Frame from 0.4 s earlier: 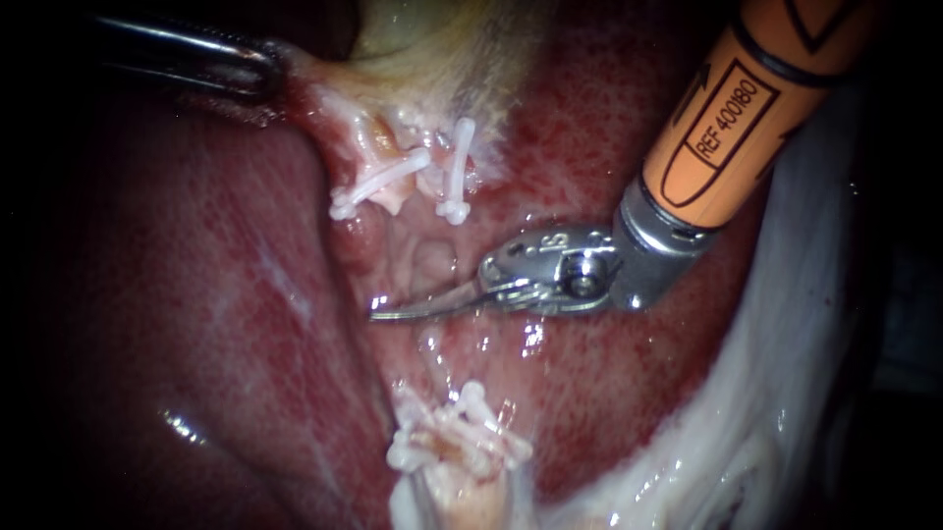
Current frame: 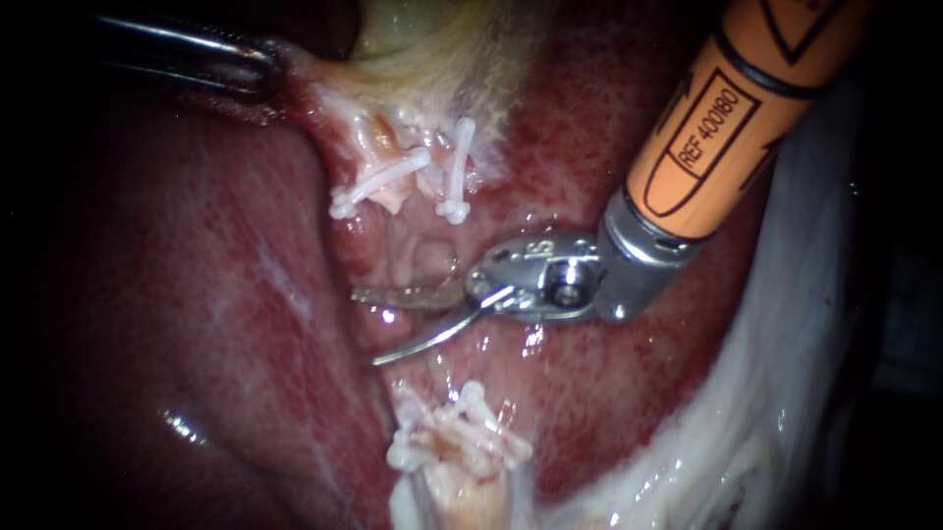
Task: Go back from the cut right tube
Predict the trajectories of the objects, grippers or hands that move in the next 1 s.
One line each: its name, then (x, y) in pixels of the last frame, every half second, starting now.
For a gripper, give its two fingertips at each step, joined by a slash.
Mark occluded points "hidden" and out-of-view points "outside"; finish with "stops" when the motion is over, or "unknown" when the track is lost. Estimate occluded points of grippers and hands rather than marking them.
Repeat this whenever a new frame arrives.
right gripper: (352, 296)/(370, 362) (414, 290)/(430, 367) (586, 277)/(600, 365)

